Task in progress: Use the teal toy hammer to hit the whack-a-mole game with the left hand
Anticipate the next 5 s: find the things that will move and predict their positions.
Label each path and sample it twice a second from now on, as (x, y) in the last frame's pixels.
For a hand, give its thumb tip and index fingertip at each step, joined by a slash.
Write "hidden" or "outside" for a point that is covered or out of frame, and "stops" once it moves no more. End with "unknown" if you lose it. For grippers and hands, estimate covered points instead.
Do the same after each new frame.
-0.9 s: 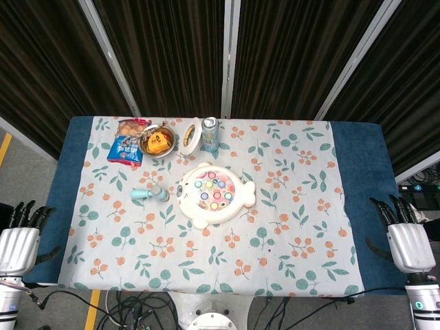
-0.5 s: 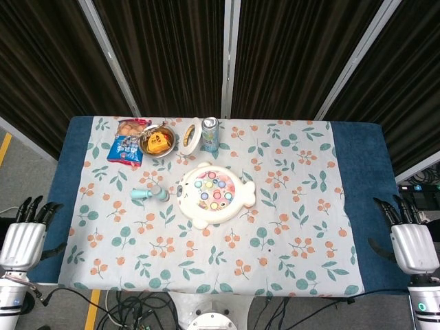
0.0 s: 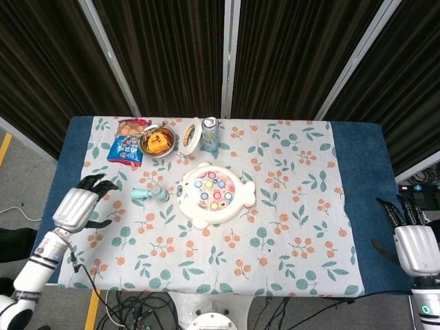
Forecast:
teal toy hammer: (151, 194) (151, 194) (151, 194) (151, 194) (151, 194) (151, 194) (154, 193) (162, 190) (187, 193) (198, 191) (197, 189)
left hand: (111, 221)/(118, 188) (134, 211)/(139, 184) (150, 204)/(153, 183) (152, 201)/(153, 185) (153, 200)/(153, 185) (153, 198)/(153, 185) (156, 197)/(155, 185) (164, 194)/(163, 183) (188, 197)/(191, 185) (199, 195)/(205, 183) (198, 193)/(204, 181)
right hand: (372, 239)/(376, 198) (373, 239)/(377, 198) (374, 239)/(378, 198) (375, 239)/(379, 198) (375, 239)/(380, 198) (375, 239)/(380, 199) (376, 239)/(381, 199) (377, 240)/(383, 199) (383, 240)/(390, 198) (385, 241)/(392, 200) (386, 242)/(394, 201)

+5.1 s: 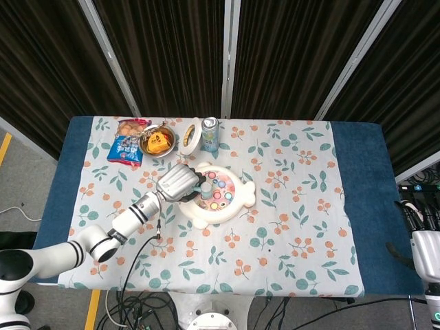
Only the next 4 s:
teal toy hammer: (197, 189) (193, 180) (191, 179) (190, 181) (176, 178) (154, 189) (146, 194) stops
left hand: (198, 192)/(203, 181) (193, 183)/(200, 170) (193, 183)/(198, 170) (191, 185)/(197, 172) (178, 182)/(183, 167) (157, 193)/(161, 179) (150, 199)/(155, 185) (148, 201)/(157, 183) (146, 202)/(159, 175)

